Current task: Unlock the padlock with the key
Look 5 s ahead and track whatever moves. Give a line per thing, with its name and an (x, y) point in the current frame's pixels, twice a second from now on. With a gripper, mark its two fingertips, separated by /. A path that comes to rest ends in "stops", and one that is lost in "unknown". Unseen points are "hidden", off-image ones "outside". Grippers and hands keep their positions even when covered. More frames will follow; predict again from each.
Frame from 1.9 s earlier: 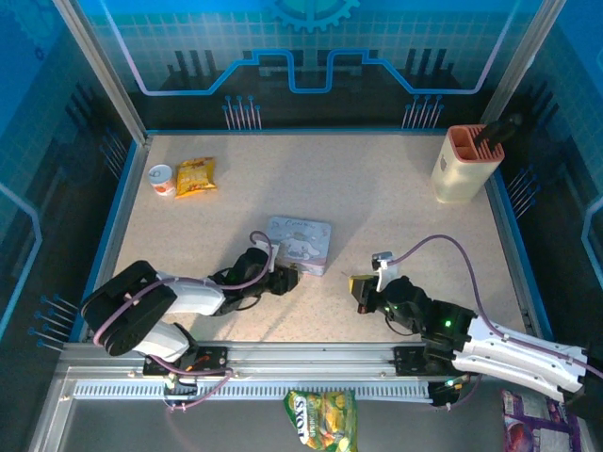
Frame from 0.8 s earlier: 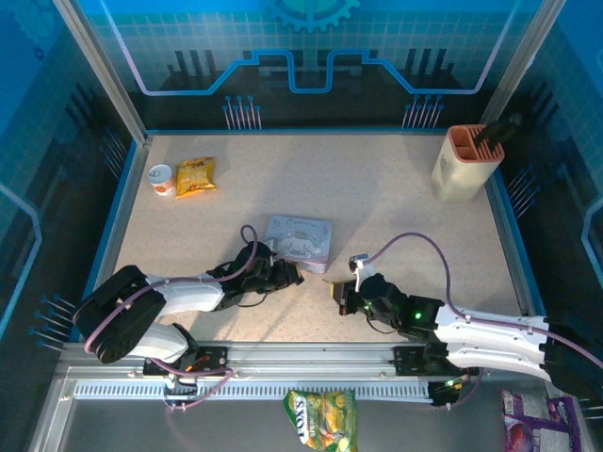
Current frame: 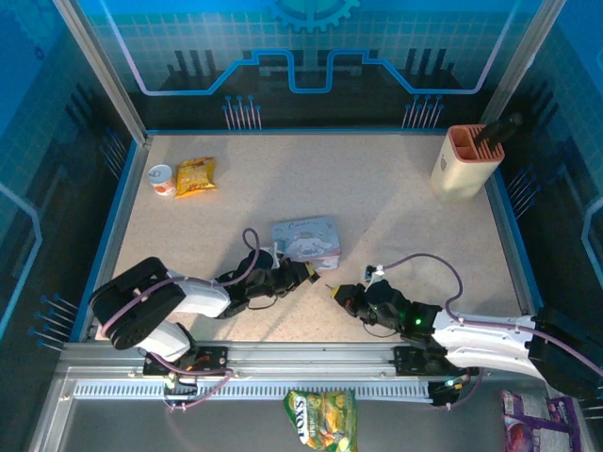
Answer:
light blue cartoon tin box: (306, 245) (314, 237) (318, 238) stops
small dark padlock: (313, 275) (321, 270) (324, 272) (325, 272) (326, 271) (326, 270) (327, 269) (327, 265) stops
small silver key: (332, 288) (337, 285) (337, 282) (336, 282) (337, 281) (338, 279) (338, 278) (338, 274) (341, 269) (339, 268) (335, 268)
robot's left gripper: (311, 273)/(312, 272) (320, 268)/(321, 267) (323, 270)/(324, 269) (324, 270)/(324, 269) (324, 269)/(325, 268) (325, 268)/(326, 267) (325, 268)/(326, 267) (325, 263)/(325, 262) stops
robot's right gripper: (335, 292)/(335, 292) (340, 288)/(340, 288) (340, 285)/(340, 285) (339, 285)/(339, 285) (339, 283)/(339, 283) (340, 281)/(340, 281) (340, 280)/(340, 280) (340, 275)/(340, 275) (345, 269)/(345, 269) (342, 268)/(342, 268) (336, 269)/(336, 269)

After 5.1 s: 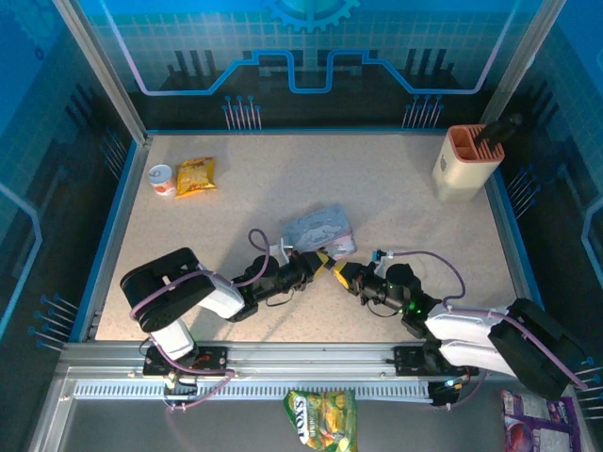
light blue cartoon tin box: (319, 235) (322, 241) (319, 248) (311, 251) (306, 255) (304, 257) stops
small dark padlock: (328, 262) (331, 266) (322, 272) (307, 277) (298, 280) (296, 282) (295, 282) (294, 282) (293, 282) (294, 284) (298, 287)
small silver key: (334, 268) (337, 273) (328, 280) (312, 284) (302, 288) (300, 291) hidden hidden hidden hidden hidden
robot's left gripper: (327, 260)/(328, 259) (330, 263)/(331, 262) (322, 273)/(323, 272) (302, 273)/(303, 272) (293, 280)/(294, 279) (292, 279)/(293, 278) (290, 280)/(292, 279) (289, 283)/(290, 282) (290, 284)/(291, 284) stops
robot's right gripper: (336, 269)/(336, 269) (341, 266)/(345, 274) (351, 267)/(358, 268) (322, 303)/(328, 295) (307, 303)/(313, 293) (301, 298)/(307, 290) (301, 294)/(307, 287) (300, 294)/(305, 288) (299, 294)/(302, 290) (298, 296)/(298, 295) (301, 298)/(301, 298)

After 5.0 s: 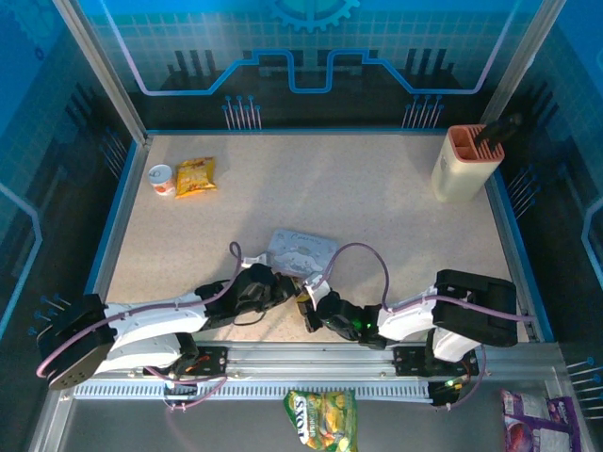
light blue cartoon tin box: (301, 258) (306, 260) (314, 262) (317, 262) (317, 260) (319, 252) (319, 251) (320, 252) (321, 252) stops
small dark padlock: (298, 287) (302, 290) (306, 293) (306, 295) (313, 295) (318, 289) (319, 287) (320, 286) (323, 285) (333, 281) (339, 278)
robot's left gripper: (292, 287)/(294, 286) (294, 288)/(296, 287) (288, 287)/(297, 284) (271, 268)/(286, 264) (269, 266)/(286, 264) (276, 263)/(291, 261) (280, 262)/(294, 260) (280, 262)/(294, 260) (280, 262)/(293, 260) (289, 263)/(302, 261) (297, 270)/(311, 267)
robot's right gripper: (301, 298)/(301, 298) (303, 302)/(303, 302) (309, 304)/(309, 304) (313, 307)/(318, 304) (317, 306)/(327, 298) (327, 288)/(337, 283) (322, 294)/(331, 290) (318, 292)/(321, 291) (324, 291)/(326, 290) (333, 287)/(335, 286) (339, 282)/(341, 282)

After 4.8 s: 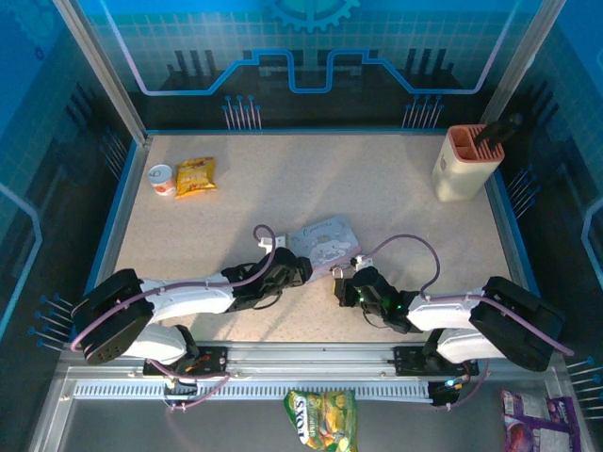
light blue cartoon tin box: (324, 249) (323, 248) (321, 248) (319, 248) (318, 248) (316, 248) (319, 248) (323, 248) (328, 249) (326, 251) (313, 265)
small dark padlock: (338, 279) (339, 276) (340, 273) (341, 270) (341, 268) (340, 265) (344, 264) (349, 263) (353, 263) (354, 266) (338, 272)
robot's left gripper: (294, 269)/(307, 266) (297, 271)/(311, 268) (299, 274)/(313, 270) (300, 276)/(314, 272) (300, 276)/(314, 272) (299, 277)/(314, 273) (298, 278)/(313, 274) (298, 277)/(313, 273) (289, 281)/(304, 277) (286, 271)/(304, 269) (301, 263)/(322, 269)
robot's right gripper: (338, 283)/(340, 283) (341, 279)/(343, 280) (340, 276)/(341, 277) (339, 274)/(340, 274) (338, 272)/(339, 273) (339, 267)/(341, 268) (343, 267)/(345, 268) (343, 267)/(344, 268) (351, 266)/(353, 267) (352, 272)/(354, 272) (337, 277)/(339, 277)

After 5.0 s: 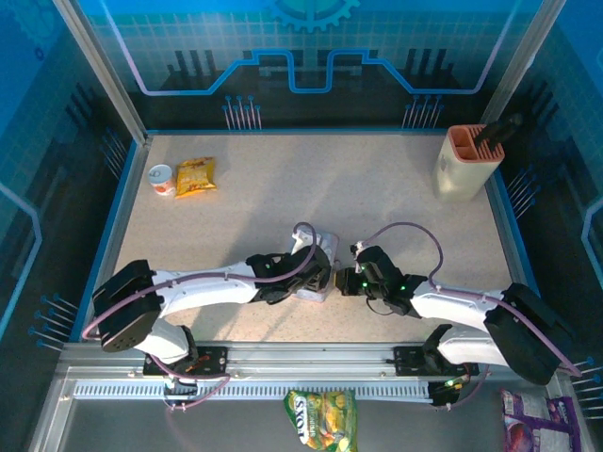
small dark padlock: (338, 272) (339, 270) (338, 268) (345, 264) (365, 263) (375, 263) (379, 265) (376, 269) stops
robot's left gripper: (301, 263)/(323, 269) (300, 263)/(320, 267) (300, 263)/(319, 266) (300, 262)/(319, 265) (276, 269)/(298, 274) (238, 263)/(261, 268) (229, 266)/(253, 272) (228, 267)/(253, 272) (193, 244)/(231, 242) (195, 229)/(232, 233) (197, 224)/(232, 229)
robot's right gripper: (337, 277)/(339, 277) (337, 276)/(339, 277) (334, 275)/(335, 276) (341, 270)/(343, 271) (368, 273)/(370, 273) (381, 270)/(383, 271) (378, 275)/(382, 275) (376, 273)/(387, 275) (385, 234)/(415, 236) (385, 237)/(417, 227) (385, 235)/(419, 221)

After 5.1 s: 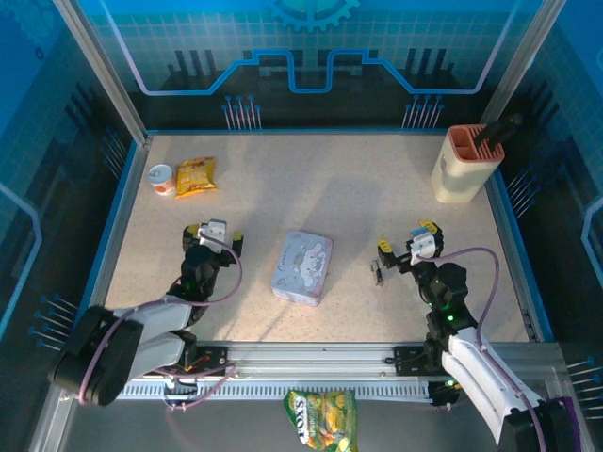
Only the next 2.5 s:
robot's left gripper: (199, 226)/(233, 232) (203, 217)/(235, 221) (197, 210)/(229, 210) stops
robot's right gripper: (384, 236)/(418, 222) (385, 241)/(418, 230) (392, 224)/(425, 220) (396, 212)/(428, 209) stops

